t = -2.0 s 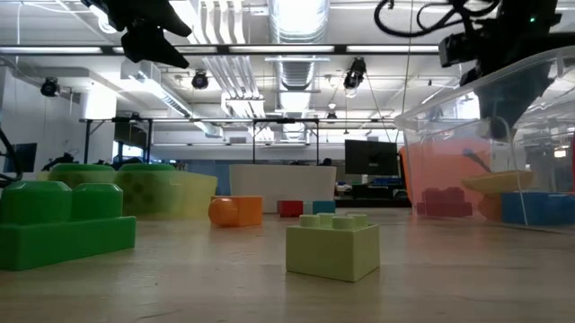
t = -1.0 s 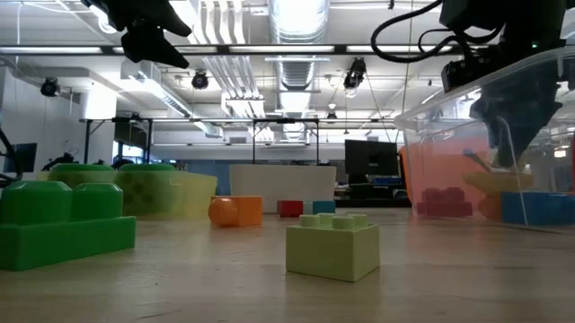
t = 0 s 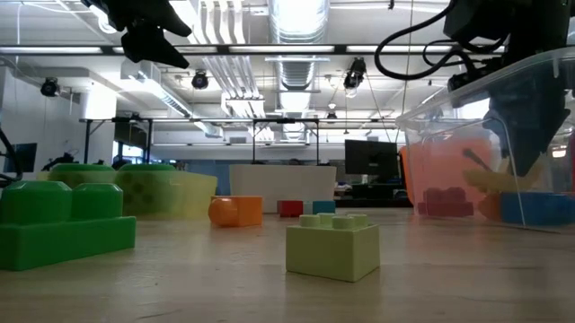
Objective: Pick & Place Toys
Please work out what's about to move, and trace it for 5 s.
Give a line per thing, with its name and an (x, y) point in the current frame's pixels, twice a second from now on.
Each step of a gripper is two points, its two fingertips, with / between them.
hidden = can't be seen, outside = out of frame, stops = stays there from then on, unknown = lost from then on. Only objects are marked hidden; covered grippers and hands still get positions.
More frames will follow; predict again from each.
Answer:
pale yellow block: (520, 172) (525, 173) (545, 174) (550, 176) (554, 177) (555, 178) (555, 178) (555, 178) (555, 178) (555, 178) hidden
robot's left gripper: (188, 66)/(188, 37) (188, 66)/(188, 37) (188, 66)/(188, 37) (188, 66)/(188, 37) (189, 65)/(190, 35) (203, 48)/(209, 8) (206, 54)/(213, 15) stops
robot's right gripper: (518, 176)/(512, 177) (523, 176)/(520, 178) (533, 173)/(528, 180) (493, 127)/(494, 141) (492, 35)/(482, 65) outside/(561, 17) outside outside outside outside outside

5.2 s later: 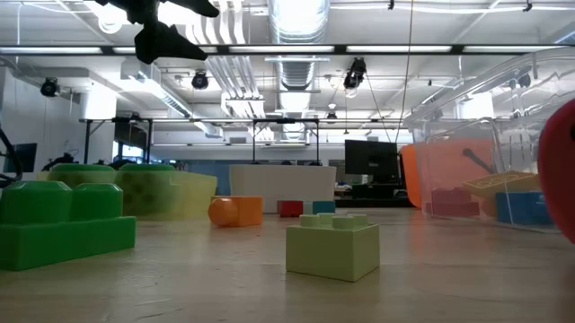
red plush die: (573, 172) (535, 92) (414, 16) hidden hidden hidden hidden hidden (229, 12) (193, 69) (172, 118)
robot's left gripper: (207, 57)/(215, 17) (211, 47)/outside outside outside outside outside outside outside outside (181, 68)/(190, 60) (159, 124)/(171, 125)
robot's right gripper: outside outside outside outside outside outside outside outside outside outside/(384, 6) (395, 76)/(409, 67)

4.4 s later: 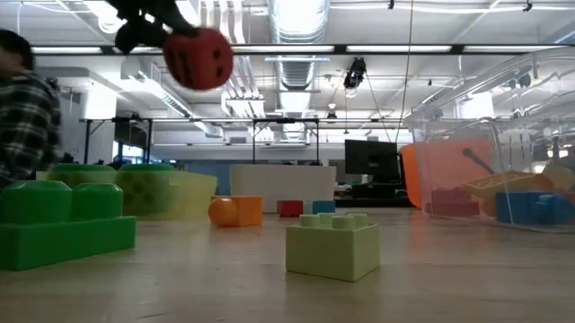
red plush die: (198, 59) (176, 108) (159, 148) (155, 158) (151, 171) (151, 177) (150, 180) (150, 181) hidden hidden hidden
long dark yellow brick: (504, 185) (504, 185) (504, 185) (504, 185) (503, 186) (501, 191) (500, 196) stops
robot's left gripper: (188, 53)/(196, 41) (159, 116)/(171, 116) (155, 135)/(166, 140) (154, 146)/(164, 153) (151, 161)/(160, 168) (152, 170)/(162, 177) (150, 174)/(160, 181) (144, 171)/(167, 187) (147, 162)/(166, 172) (149, 143)/(169, 145) (134, 116)/(141, 97)
robot's right gripper: outside (396, 66)/(409, 58) (398, 97)/(413, 85) (397, 98)/(411, 86) (397, 99)/(411, 86) (398, 100)/(411, 87) (398, 100)/(411, 87) (398, 100)/(411, 87) (398, 100)/(411, 87) (397, 100)/(409, 87) (403, 102)/(414, 91)

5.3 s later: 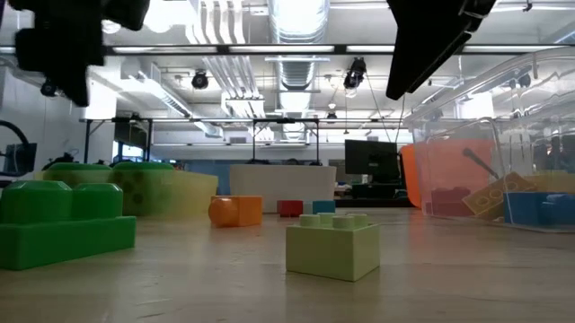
large green two-stud block: (63, 225) (63, 225) (63, 225) (61, 224) (97, 171) (142, 105) (174, 47) (190, 11) hidden hidden hidden
robot's left gripper: (87, 107)/(99, 72) (81, 140)/(104, 114) (95, 187)/(125, 177) (88, 220)/(107, 220) (89, 226)/(96, 227) (146, 147)/(153, 140) (182, 42)/(187, 29) (207, 1)/outside outside outside outside
robot's right gripper: (390, 98)/(406, 92) (392, 102)/(406, 94) (401, 99)/(408, 89) (402, 99)/(409, 88) (401, 99)/(408, 87) (379, 77)/(390, 66) (339, 14)/(358, 26) outside outside outside outside

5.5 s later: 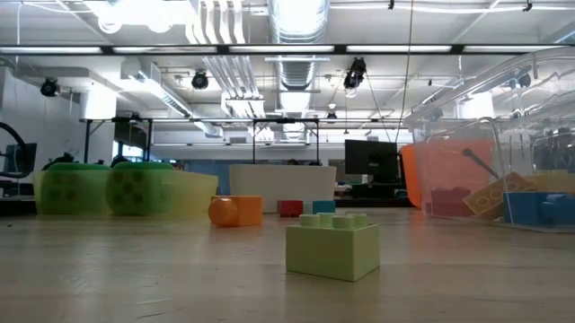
large green two-stud block: hidden hidden hidden hidden hidden (377, 0) (451, 25) (496, 65) (507, 96) (497, 115) (496, 134)
robot's left gripper: outside outside outside outside outside (181, 19)/outside (142, 57)/(131, 14) (134, 52)/(118, 5) stops
robot's right gripper: outside outside outside outside outside outside/(349, 4) (453, 35)/(459, 40) (516, 83)/(515, 86) (527, 116)/(513, 118) (502, 133)/(489, 134) (519, 161)/(504, 161)

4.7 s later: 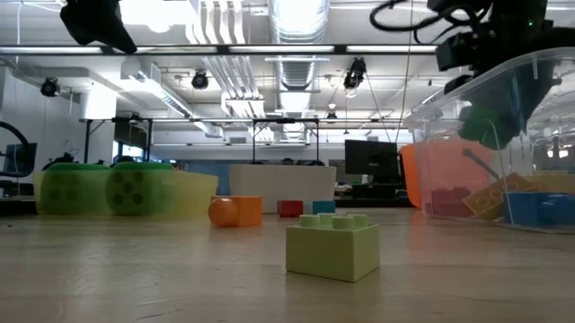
large green two-stud block: (492, 122) (499, 141) (504, 158) (505, 169) (503, 176) stops
robot's left gripper: (135, 52)/(120, 6) (135, 52)/(119, 6) (135, 52)/(119, 6) (135, 52)/(119, 6) (135, 52)/(119, 6) (135, 52)/(119, 6) (123, 64)/(109, 25) (116, 71)/(103, 36) (113, 74)/(101, 40) (28, 103)/outside outside
robot's right gripper: (502, 143)/(488, 144) (519, 163)/(504, 163) (523, 175)/(508, 176) (529, 186)/(513, 185) (535, 186)/(507, 185) (534, 172)/(499, 171) (527, 111)/(503, 117) (511, 88)/(492, 98) (401, 30)/(408, 48) (320, 55)/(330, 66) (329, 65)/(337, 74)

